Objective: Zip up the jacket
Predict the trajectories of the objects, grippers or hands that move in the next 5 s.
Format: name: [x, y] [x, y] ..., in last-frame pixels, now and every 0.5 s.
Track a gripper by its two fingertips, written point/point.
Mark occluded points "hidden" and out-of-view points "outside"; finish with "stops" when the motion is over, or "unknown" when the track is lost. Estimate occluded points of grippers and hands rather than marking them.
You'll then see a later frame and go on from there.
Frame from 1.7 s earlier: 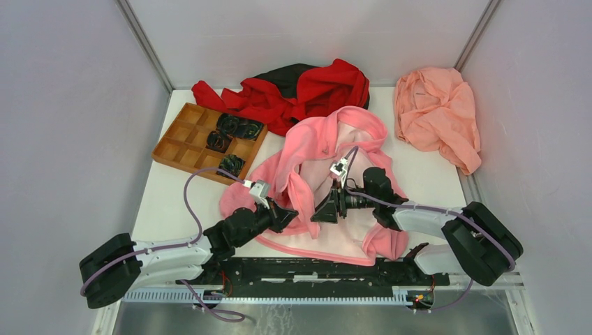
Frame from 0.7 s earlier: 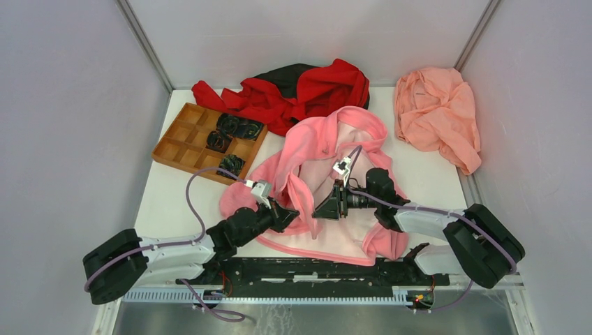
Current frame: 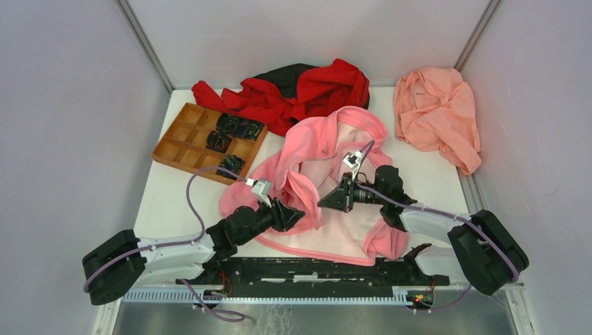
robot's left gripper: [298, 209]/[304, 211] [296, 219]/[304, 226] [306, 219]/[314, 224] [307, 208]/[313, 210] [314, 206]/[314, 206] [314, 202]/[314, 202] [313, 199]/[313, 199] [310, 200]/[315, 202] [307, 215]/[314, 219] [326, 155]/[337, 150] [342, 133]/[361, 122]

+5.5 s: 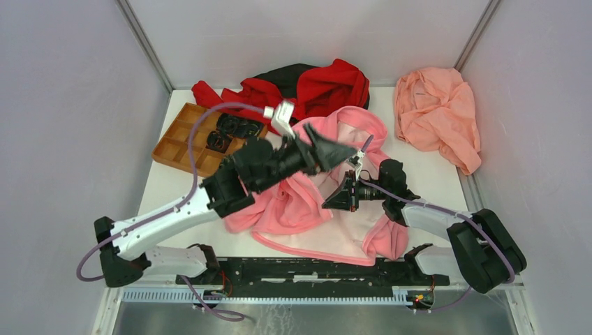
robot's left gripper: [341, 154]/[356, 150] [313, 209]/[320, 213] [310, 214]/[319, 220] [318, 213]/[325, 217] [321, 212]/[328, 215] [325, 213]/[329, 215] [325, 214]/[326, 215] [326, 217]/[326, 217] [326, 219]/[326, 220] [326, 219]/[326, 219] [321, 220]/[321, 220]
robot's right gripper: [322, 204]/[322, 204] [322, 203]/[322, 203] [322, 203]/[322, 203] [321, 204]/[321, 204] [320, 205]/[320, 205] [320, 205]/[320, 205] [320, 206]/[320, 206] [320, 208]/[320, 208] [321, 210]/[321, 210] [321, 211]/[321, 205] [349, 194]/[356, 171]

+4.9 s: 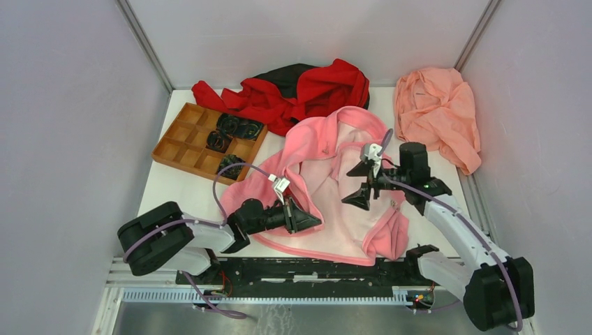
robot's left gripper: [321, 221]/[321, 221] [317, 217]/[317, 217] [314, 217]/[314, 217] [313, 217]/[313, 217] [313, 217]/[313, 217] [312, 218]/[312, 218] [312, 217]/[312, 217] [311, 214]/[311, 214] [306, 207]/[306, 207] [307, 202]/[307, 202] [301, 193]/[301, 193]
robot's right gripper: [342, 198]/[347, 174] [379, 176]/[393, 156] [402, 182]/[416, 166] [397, 194]/[406, 183] [395, 197]/[401, 189] [395, 194]/[397, 191] [396, 193]/[396, 193] [382, 189]/[382, 189] [361, 194]/[361, 194] [355, 195]/[355, 195] [348, 181]/[348, 181]

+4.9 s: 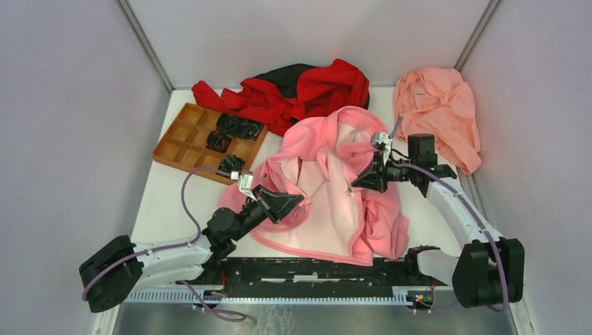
robot's left gripper: [302, 195]/[302, 195] [298, 189]/[298, 189] [307, 192]/[307, 192] [315, 198]/[315, 198] [316, 198]/[316, 198] [316, 200]/[316, 200] [313, 199]/[313, 199] [316, 197]/[316, 197] stops
robot's right gripper: [352, 182]/[352, 182] [340, 189]/[340, 189] [336, 193]/[336, 193] [332, 199]/[332, 199] [328, 191]/[328, 191] [326, 197]/[326, 197] [327, 193]/[327, 193] stops

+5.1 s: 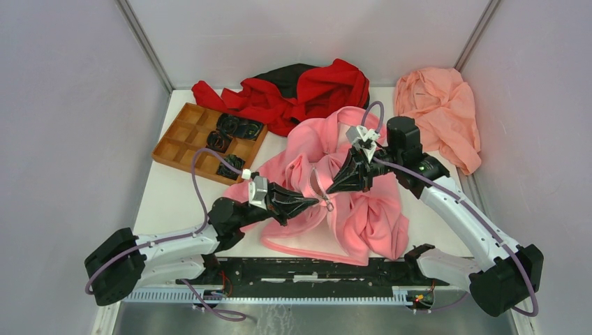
robot's left gripper: [318, 198]/[318, 198] [316, 196]/[316, 196] [316, 196]/[316, 196] [317, 196]/[317, 196] [319, 196]/[319, 196] [321, 196]/[321, 196] [317, 191]/[317, 191] [318, 191]/[318, 191] [317, 189]/[317, 189] [314, 186]/[314, 186] [320, 188]/[320, 188]
robot's right gripper: [326, 189]/[326, 189] [326, 189]/[326, 189] [326, 189]/[326, 189] [326, 188]/[326, 188] [326, 188]/[326, 188] [325, 187]/[325, 187] [324, 183]/[324, 183] [322, 181]/[322, 181] stops

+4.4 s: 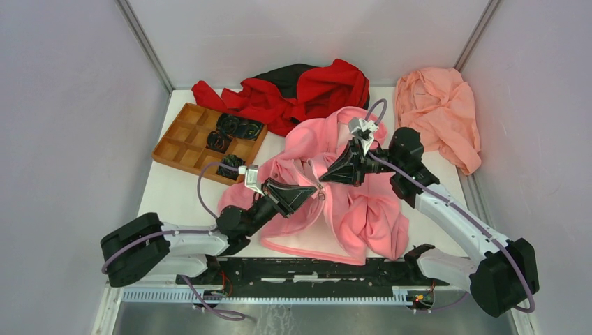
robot's left gripper: [315, 186]/[315, 186] [318, 187]/[318, 187] [323, 192]/[323, 192] [320, 195]/[320, 195] [326, 196]/[326, 196] [327, 201]/[327, 201] [326, 207]/[326, 207] [329, 215]/[329, 215] [332, 218]/[332, 218] [337, 222]/[337, 222] [338, 223]/[338, 223]
robot's right gripper: [319, 177]/[319, 177] [319, 178]/[319, 178] [322, 176]/[322, 176] [323, 180]/[323, 180] [325, 180]/[325, 180] [326, 184]/[326, 184] [328, 191]/[328, 191] [331, 201]/[331, 201] [336, 204]/[336, 204] [342, 203]/[345, 195] [349, 200]/[351, 182]

